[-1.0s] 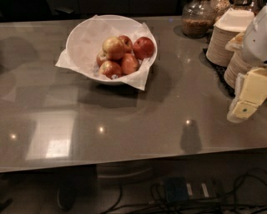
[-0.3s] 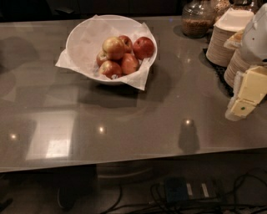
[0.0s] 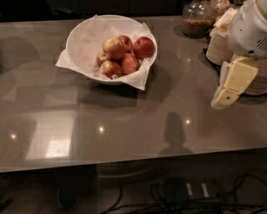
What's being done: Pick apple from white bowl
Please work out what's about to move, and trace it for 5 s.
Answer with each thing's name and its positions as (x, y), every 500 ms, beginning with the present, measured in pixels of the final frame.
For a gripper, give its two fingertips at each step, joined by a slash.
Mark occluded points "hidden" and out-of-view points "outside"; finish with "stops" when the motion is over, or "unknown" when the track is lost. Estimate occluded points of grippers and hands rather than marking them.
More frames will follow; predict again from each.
robot gripper: (216, 107)/(211, 35) (186, 88)/(179, 18) (154, 71)/(144, 2) (144, 66)/(131, 1) (133, 61)/(118, 0) (128, 58)/(110, 0) (123, 55)/(102, 0) (123, 55)/(103, 12) (120, 53)/(108, 27) (120, 58)/(106, 27) (119, 61)/(105, 31)

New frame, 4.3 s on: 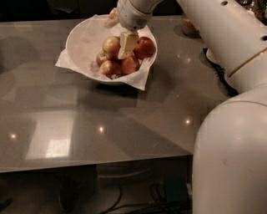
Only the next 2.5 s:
robot gripper: (120, 58)/(106, 26) (119, 60)/(106, 29) (118, 62)/(105, 33) (118, 63)/(104, 35) (117, 60)/(104, 34) (117, 58)/(103, 34)

